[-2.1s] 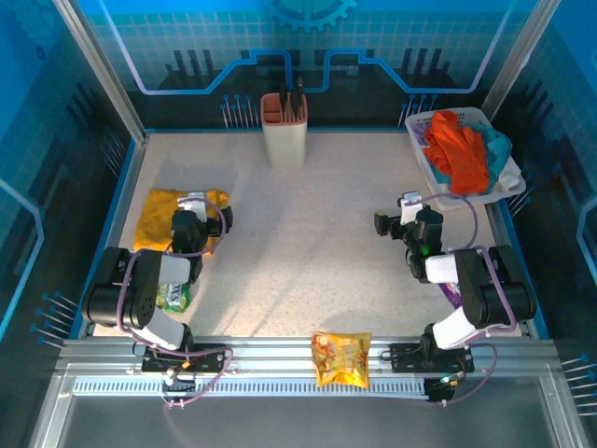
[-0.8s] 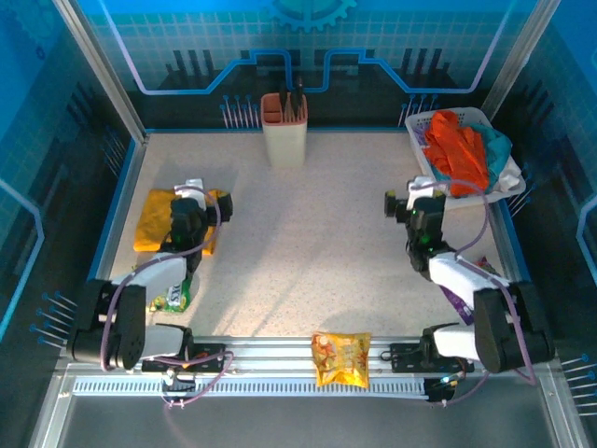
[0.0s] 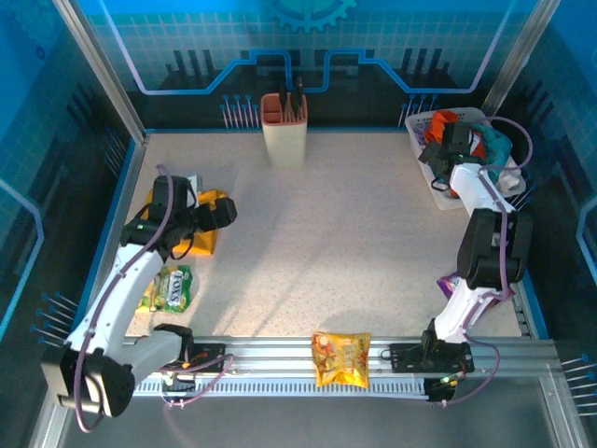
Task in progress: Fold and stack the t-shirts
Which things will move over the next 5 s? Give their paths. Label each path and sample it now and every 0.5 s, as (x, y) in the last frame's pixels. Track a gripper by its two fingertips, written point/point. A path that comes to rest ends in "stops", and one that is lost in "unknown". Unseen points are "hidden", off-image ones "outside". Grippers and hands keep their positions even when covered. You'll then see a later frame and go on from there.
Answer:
orange t-shirt: (457, 151) (455, 153) (454, 152) (453, 144) (404, 178) (337, 222) (338, 222) (338, 222) (333, 220) (324, 218) (315, 219)
robot's left gripper: (184, 213)/(218, 206) (180, 224)/(216, 219) (183, 227)/(218, 222) (186, 227)/(220, 221) (196, 224)/(227, 217) (224, 228)/(253, 221) (264, 250)/(289, 249) (269, 244)/(295, 244) (260, 247)/(287, 247) (254, 253)/(281, 253) (247, 257)/(275, 257)
robot's right gripper: (437, 151)/(463, 170) (441, 147)/(462, 163) (448, 158)/(449, 159) (466, 142)/(467, 142) (403, 154)/(404, 154) (326, 209)/(359, 206) (357, 222)/(384, 228) (370, 243)/(379, 247) (349, 215)/(350, 215) (286, 178)/(287, 178) (258, 189)/(260, 188)

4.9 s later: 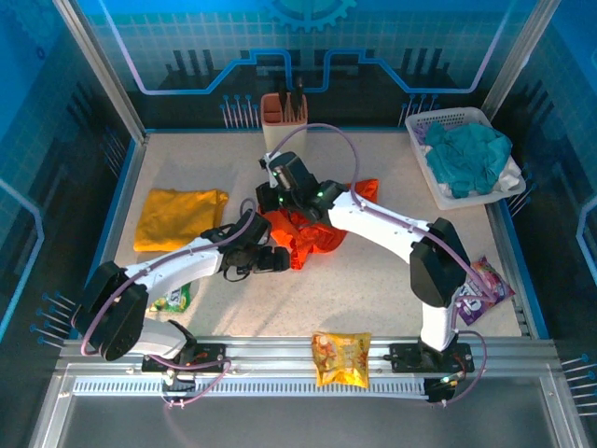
orange t-shirt: (315, 218) (313, 222) (312, 222) (312, 222) (313, 222) (315, 221) (317, 220) (308, 229) (296, 240) (285, 251) (285, 251)
robot's left gripper: (248, 257)/(276, 257) (247, 260)/(275, 260) (284, 226)/(308, 228) (329, 191)/(342, 197) (338, 190)/(347, 197) (339, 190)/(339, 190) (328, 170)/(328, 170) (286, 204)/(286, 205) (226, 233)/(240, 238) (232, 256)/(245, 257) (244, 283)/(257, 282)
robot's right gripper: (260, 187)/(261, 187) (255, 196)/(279, 193) (332, 197)/(362, 202) (382, 224)/(410, 236) (391, 232)/(416, 246) (392, 233)/(415, 248) (395, 230)/(413, 245) (391, 228)/(408, 243) (375, 228)/(392, 242) (348, 232)/(366, 242) (335, 227)/(354, 236)

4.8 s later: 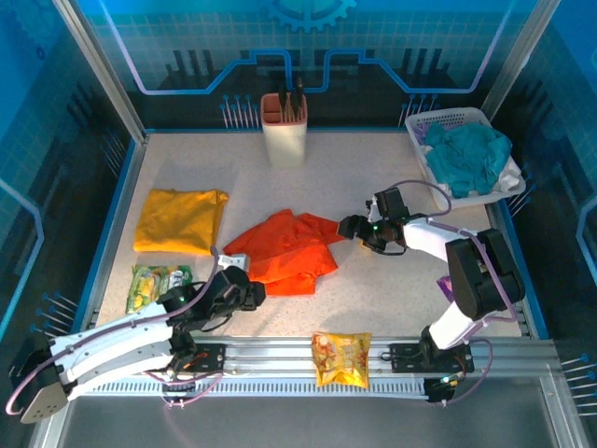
orange t-shirt: (285, 251) (285, 251) (285, 251) (291, 238) (299, 222) (304, 221) (309, 227) (311, 228) (310, 226) (310, 222) (310, 219)
robot's left gripper: (243, 278)/(254, 278) (251, 281)/(267, 279) (264, 276)/(272, 274) (246, 264)/(246, 263) (223, 254)/(223, 254) (212, 256)/(212, 256) (217, 266)/(218, 266) (220, 266)/(231, 263) (227, 268)/(232, 267) (233, 262)/(234, 262) (234, 256)/(235, 256)
robot's right gripper: (342, 228)/(361, 238) (331, 225)/(349, 231) (338, 229)/(342, 230) (355, 212)/(355, 212) (401, 159)/(401, 159) (421, 153)/(423, 154) (380, 190)/(401, 203) (351, 236)/(370, 244) (356, 232)/(359, 234) (359, 197)/(359, 197) (338, 190)/(346, 193)

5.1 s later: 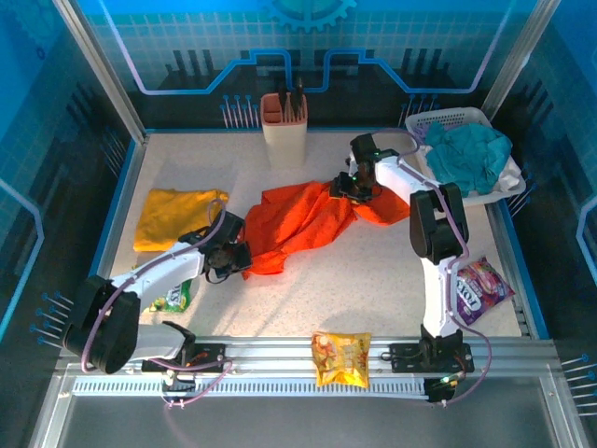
orange t-shirt: (310, 218) (309, 218) (307, 218) (306, 218) (319, 221) (330, 224) (329, 228) stops
robot's right gripper: (335, 192)/(348, 196) (348, 209)/(359, 212) (352, 214)/(362, 217) (357, 215)/(358, 215) (382, 227)/(382, 227) (406, 239)/(406, 239) (345, 249)/(360, 250) (370, 264)/(388, 270) (378, 272)/(397, 282) (395, 275)/(396, 276) (391, 249)/(410, 259)

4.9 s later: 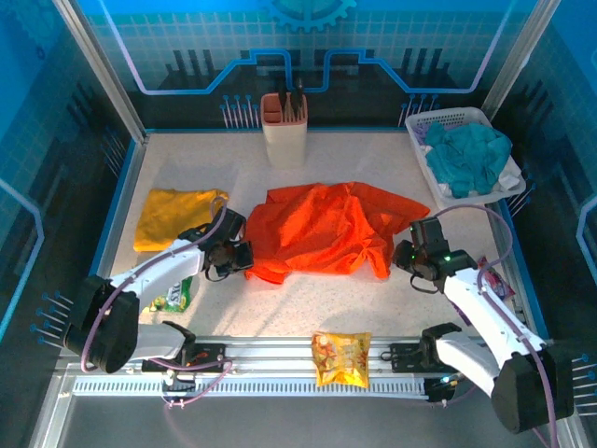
orange t-shirt: (328, 230) (328, 230) (328, 229) (328, 226) (328, 213) (328, 201) (324, 204) (314, 231) (312, 243) (312, 251) (312, 255)
robot's left gripper: (237, 258)/(238, 258) (238, 257)/(239, 257) (239, 258)/(239, 257) (239, 250)/(239, 250) (236, 242)/(236, 242) (230, 178)/(231, 178) (213, 195)/(214, 195) (207, 250)/(208, 250) (203, 271)/(218, 267) (230, 222)/(243, 218) (238, 210)/(250, 206)
robot's right gripper: (401, 250)/(410, 255) (374, 266)/(396, 275) (387, 271)/(395, 274) (421, 239)/(421, 239) (432, 232)/(432, 232) (411, 165)/(412, 165) (398, 209)/(399, 210) (393, 253)/(393, 253) (397, 259)/(418, 260) (395, 219)/(427, 227) (400, 221)/(423, 234)

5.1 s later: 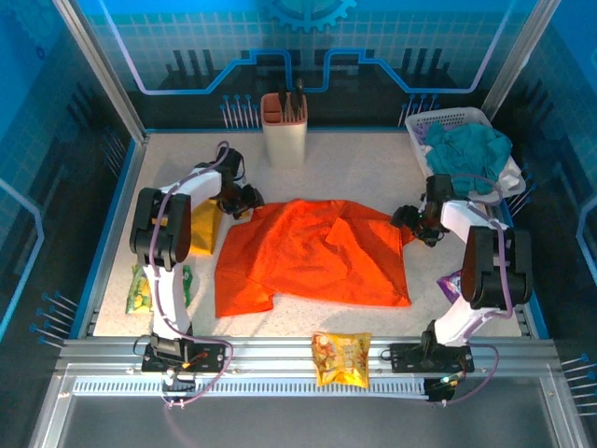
orange t-shirt: (312, 255) (312, 255) (310, 250) (303, 240) (304, 253) (302, 252) (301, 251) (300, 245) (302, 230) (310, 218) (312, 223)
robot's left gripper: (239, 211)/(251, 206) (250, 204)/(255, 202) (251, 190)/(251, 190) (243, 171)/(243, 171) (254, 255)/(267, 259) (221, 257)/(234, 253) (225, 257)/(237, 252) (237, 242)/(237, 242) (229, 148)/(229, 148) (227, 127)/(227, 127) (209, 128)/(232, 129)
robot's right gripper: (399, 222)/(420, 235) (408, 227)/(414, 231) (408, 210)/(408, 211) (394, 199)/(395, 199) (379, 239)/(380, 239) (377, 242)/(377, 241) (375, 239)/(376, 239) (379, 233)/(379, 232) (399, 179)/(400, 179) (405, 153)/(406, 153) (391, 154)/(421, 163)

